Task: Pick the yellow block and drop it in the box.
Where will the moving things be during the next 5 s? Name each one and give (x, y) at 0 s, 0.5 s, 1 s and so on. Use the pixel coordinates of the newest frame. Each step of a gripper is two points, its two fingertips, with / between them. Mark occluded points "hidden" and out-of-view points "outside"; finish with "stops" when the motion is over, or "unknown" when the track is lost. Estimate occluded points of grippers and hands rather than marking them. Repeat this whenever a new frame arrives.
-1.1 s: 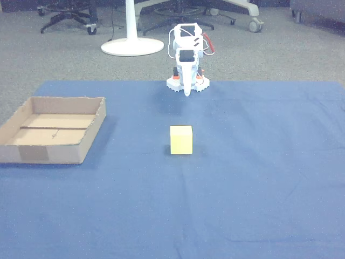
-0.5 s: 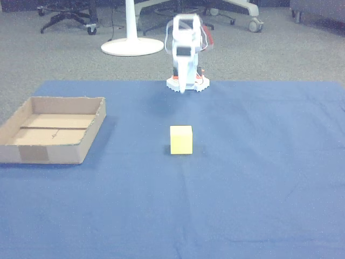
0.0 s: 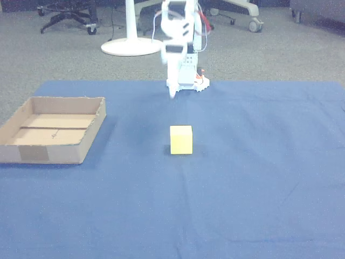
yellow block: (181, 140) (181, 140) (181, 140) (183, 137) (126, 21) (46, 103) (33, 126) stops
white robot gripper: (172, 97)/(172, 96) (184, 130)/(183, 131) (171, 139)/(175, 138) (181, 142)/(183, 138) (116, 16)/(128, 24) (35, 100)/(53, 104) (67, 83)/(78, 89) (184, 60)/(184, 61) (188, 98)/(187, 96) (188, 96)/(188, 94) (182, 96)/(183, 94)

